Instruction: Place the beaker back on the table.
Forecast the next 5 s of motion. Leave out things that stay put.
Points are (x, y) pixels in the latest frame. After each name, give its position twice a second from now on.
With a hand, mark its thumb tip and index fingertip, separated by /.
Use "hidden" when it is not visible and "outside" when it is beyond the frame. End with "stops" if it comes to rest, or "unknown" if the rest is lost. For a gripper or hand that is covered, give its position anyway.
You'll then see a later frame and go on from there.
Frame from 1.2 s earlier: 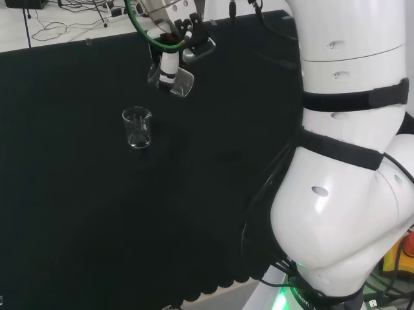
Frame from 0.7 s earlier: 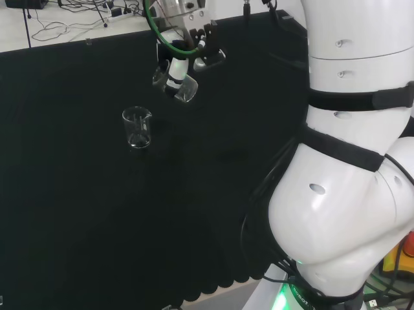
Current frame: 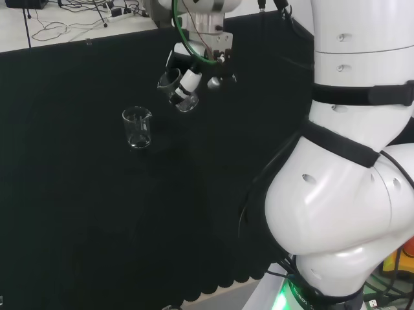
clear glass beaker: (178, 90) (176, 96) (175, 101) (175, 104) (175, 107) stops
white and black robot hand: (173, 101)/(168, 76) (171, 105)/(168, 81) (169, 109)/(168, 86) (169, 112)/(169, 89) (169, 115)/(169, 91) (169, 118)/(169, 94) (171, 119)/(172, 95) (173, 120)/(171, 96) (175, 121)/(168, 98) (173, 113)/(168, 86) (169, 108)/(161, 79)

